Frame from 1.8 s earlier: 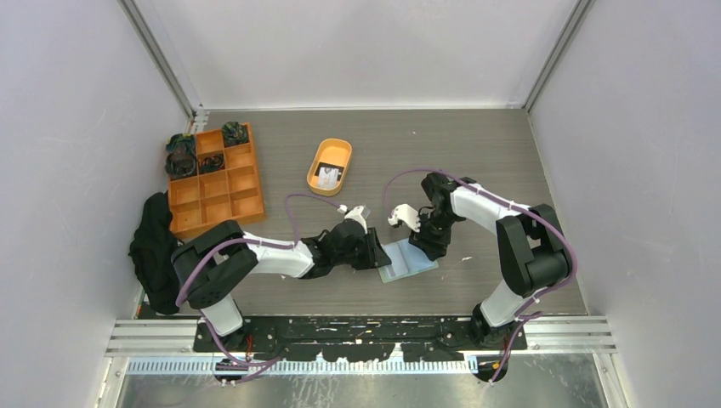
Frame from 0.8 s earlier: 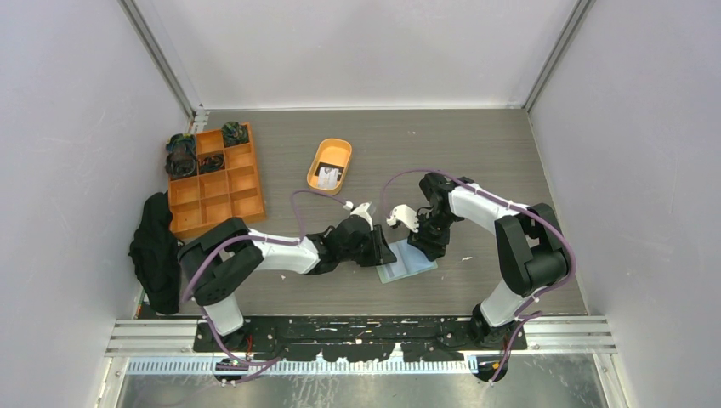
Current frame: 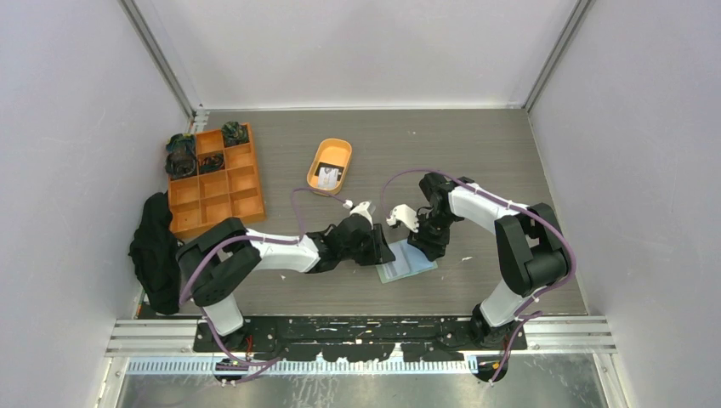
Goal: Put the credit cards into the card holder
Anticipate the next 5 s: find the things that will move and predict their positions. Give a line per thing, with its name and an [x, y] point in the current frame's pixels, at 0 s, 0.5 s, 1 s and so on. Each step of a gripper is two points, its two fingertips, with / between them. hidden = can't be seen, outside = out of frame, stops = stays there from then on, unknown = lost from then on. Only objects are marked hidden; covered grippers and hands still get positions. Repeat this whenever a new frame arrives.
robot's left gripper: [385, 258]/[394, 258] [398, 257]/[406, 256] [409, 255]/[417, 254] [415, 250]/[422, 249] [416, 247]/[422, 244] [413, 243]/[420, 240] [400, 242]/[406, 240] [398, 248]/[402, 247] [415, 243]/[419, 242] [418, 241]/[423, 240] [345, 181]/[365, 178]
robot's right gripper: [430, 260]/[431, 248] [430, 260]/[432, 249] [422, 257]/[424, 240] [424, 258]/[422, 242] [418, 273]/[416, 269] [419, 263]/[418, 259] [420, 261]/[419, 257] [421, 259]/[420, 255] [423, 250]/[422, 243] [425, 244]/[425, 235] [411, 206]/[425, 183]

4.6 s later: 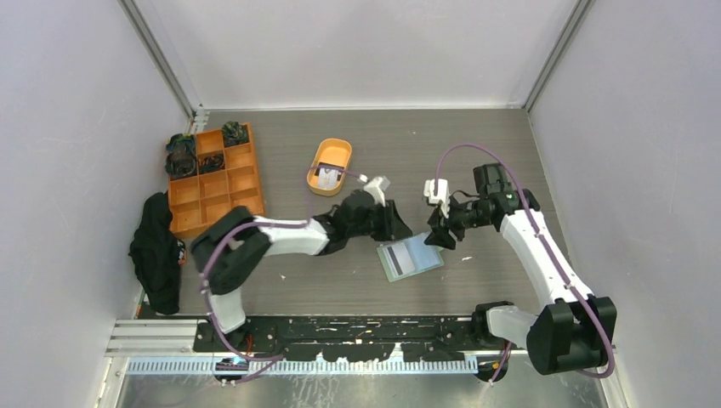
orange oval tray: [329, 167] [329, 167] [329, 167] [335, 176] [345, 193] [356, 209] [356, 212] [358, 214] [354, 216] stops
silver card with black stripe: [328, 178] [328, 178] [328, 178] [333, 187] [341, 203] [350, 218] [349, 220] [348, 221] [342, 221] stops
silver printed card: [328, 178] [328, 178] [328, 178] [333, 187] [341, 203] [349, 219] [348, 221] [348, 222] [342, 222] [335, 222] [336, 223]
black card: [329, 174] [329, 174] [329, 174] [335, 183] [345, 198] [354, 214] [354, 216] [353, 218] [347, 219] [341, 220] [341, 221]
robot's left gripper: [405, 231]/[411, 231] [327, 186]/[346, 178] [308, 165]/[330, 168] [315, 169]/[318, 171] [326, 189]/[327, 190] [337, 198]/[344, 204] [298, 193]/[325, 196] [317, 241]/[329, 237] [320, 242]/[331, 238] [320, 239]/[332, 236] [314, 228]/[328, 224]
robot's right gripper: [424, 242]/[427, 223] [408, 199]/[421, 180] [405, 205]/[418, 191] [404, 205]/[417, 191] [401, 208]/[412, 195] [377, 226]/[388, 215] [355, 213]/[370, 202] [352, 224]/[370, 211] [337, 229]/[351, 224] [338, 222]/[347, 224] [340, 212]/[353, 212]

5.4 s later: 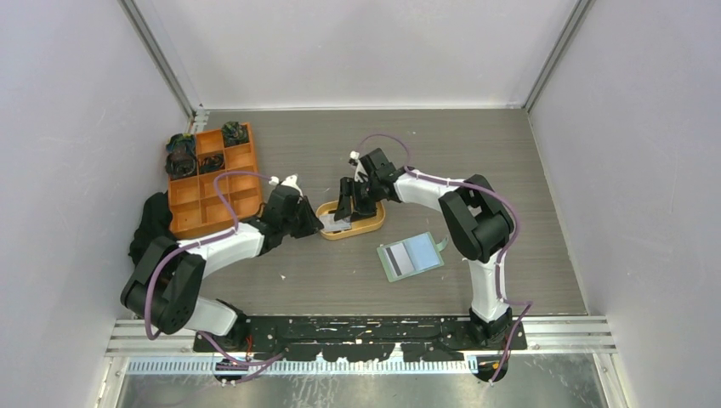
silver card with black stripe: [336, 223] [335, 222] [332, 219] [335, 223] [335, 225] [336, 225] [338, 223] [343, 223] [356, 219] [368, 212] [375, 228]
robot's left gripper: [319, 227]/[322, 226] [317, 225]/[320, 224] [315, 225]/[317, 224] [318, 226]/[320, 225] [318, 226]/[320, 226] [317, 226]/[319, 225] [318, 225]/[322, 223] [317, 221]/[322, 219] [312, 220]/[318, 218] [311, 231]/[326, 228] [334, 242]/[341, 251]
robot's right gripper: [336, 219]/[351, 220] [336, 218]/[348, 221] [329, 208]/[338, 211] [329, 215]/[337, 217] [335, 223]/[341, 224] [337, 218]/[338, 219] [338, 218]/[341, 219] [346, 216]/[349, 217] [358, 211]/[359, 212] [373, 199]/[373, 199] [377, 217]/[378, 217]

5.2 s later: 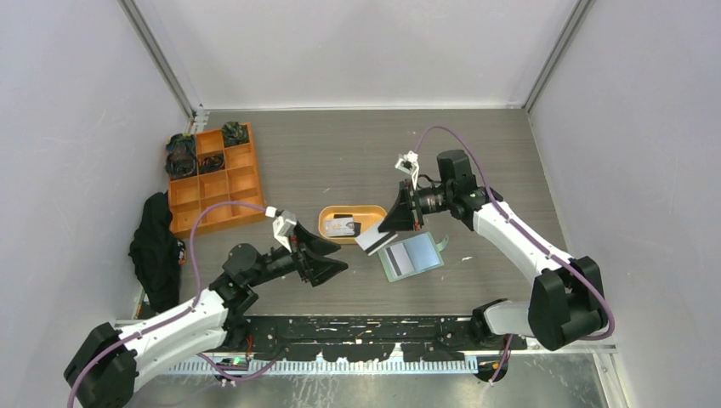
silver card with black stripe: [376, 238] [376, 259] [376, 261] [374, 258] [372, 255] [370, 251] [370, 254] [371, 259] [371, 260] [365, 266] [363, 278]
robot's left gripper: [340, 246]/[347, 263] [360, 256]/[364, 271] [371, 265]/[371, 266] [361, 248]/[361, 249] [362, 241]/[364, 245] [352, 237]/[358, 247] [368, 247]/[370, 251] [369, 246]/[369, 249] [369, 254]/[370, 256] [358, 255]/[358, 255] [364, 274]/[365, 274]
robot's right gripper: [378, 228]/[378, 228] [378, 250]/[378, 250] [379, 258]/[377, 247] [373, 239]/[374, 229] [367, 238]/[367, 238] [371, 249]/[371, 248] [372, 253]/[371, 252] [372, 257]/[372, 257] [373, 259]/[372, 259] [391, 247]/[392, 228] [435, 271]/[431, 242]

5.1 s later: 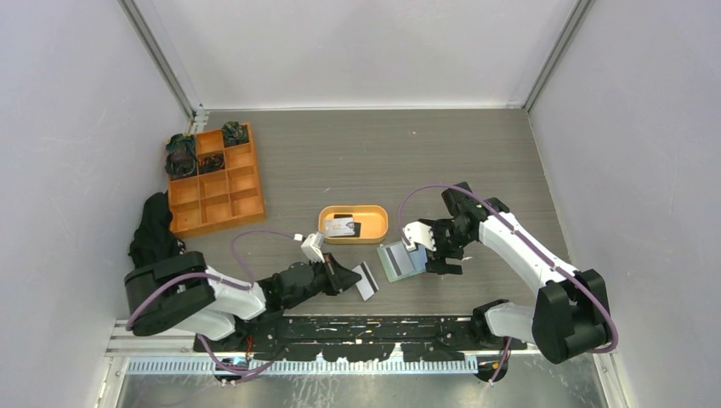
light blue-green card holder: [410, 257] [410, 257] [410, 257] [410, 257] [410, 257] [399, 262] stops
orange oval tray: [354, 224] [354, 220] [361, 190] stops
silver card with black stripe: [399, 260] [399, 260] [399, 260] [399, 260] [399, 260] [387, 267] [381, 267] stops
silver card with black stripe: [364, 281] [352, 253] [359, 223] [363, 244] [382, 252] [386, 259] [382, 262] [383, 264] [387, 265] [390, 265] [393, 263]
silver printed card: [339, 227] [339, 222] [348, 190] stops
black card: [346, 229] [346, 223] [354, 191] stops
robot's left gripper: [359, 274]/[360, 274] [343, 248]/[344, 248] [355, 213]/[355, 212] [359, 241]/[360, 240] [377, 246]/[377, 246] [380, 249]/[381, 249] [375, 255]/[376, 255] [377, 257]/[377, 257] [381, 259]/[382, 258] stops
robot's right gripper: [438, 273]/[432, 243] [434, 272]/[428, 245] [437, 272]/[431, 244] [443, 272]/[437, 245] [441, 264]/[437, 238] [428, 267]/[423, 246] [422, 270]/[419, 250] stops

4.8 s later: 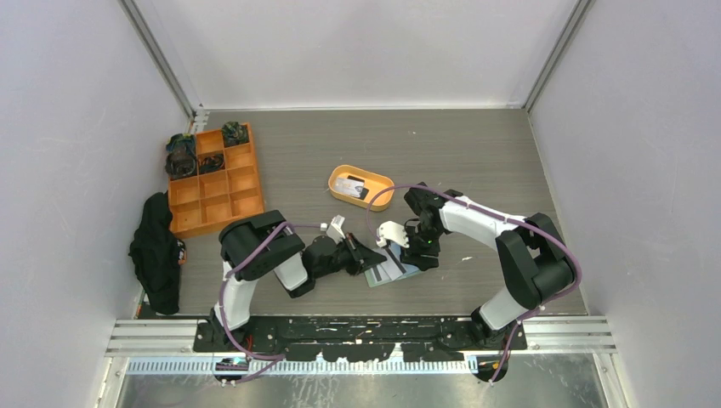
robot's left gripper: [385, 258]/[386, 258] [387, 257]/[388, 257] [392, 255]/[393, 254] [392, 255]/[394, 253] [392, 255]/[394, 253] [392, 255]/[394, 252] [392, 254]/[394, 251] [390, 254]/[393, 251] [376, 244]/[380, 243] [332, 239]/[351, 243] [341, 255]/[354, 256]
robot's right gripper: [422, 269]/[419, 251] [422, 270]/[419, 251] [421, 271]/[418, 248] [402, 267]/[400, 258] [378, 271]/[378, 271] [382, 263]/[381, 262] [391, 258]/[391, 257] [400, 258]/[400, 256] [405, 251]/[407, 236] [400, 249]/[409, 244] [403, 249]/[410, 247]

